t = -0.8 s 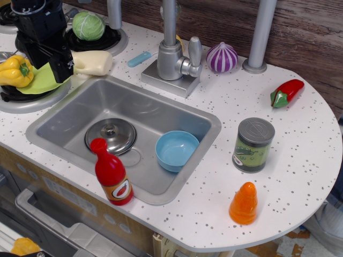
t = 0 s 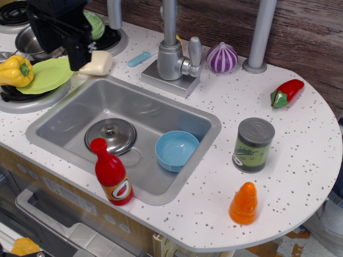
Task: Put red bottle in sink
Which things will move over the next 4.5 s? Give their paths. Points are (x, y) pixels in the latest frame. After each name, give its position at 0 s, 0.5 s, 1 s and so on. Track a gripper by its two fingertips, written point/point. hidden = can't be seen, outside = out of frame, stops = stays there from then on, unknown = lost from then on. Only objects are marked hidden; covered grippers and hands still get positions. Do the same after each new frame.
red bottle: (113, 176) (113, 176) (113, 176) (113, 176) (113, 176) (113, 173) (108, 153) (103, 134) (97, 137) (92, 145)
black robot gripper: (48, 52)/(75, 70) (57, 88)/(92, 108) (66, 121)/(103, 141) (78, 140)/(115, 158) (87, 150)/(116, 164) (93, 154)/(113, 163) (91, 133)/(108, 142) (89, 113)/(103, 121) (86, 116)/(101, 126) (81, 125)/(100, 137)

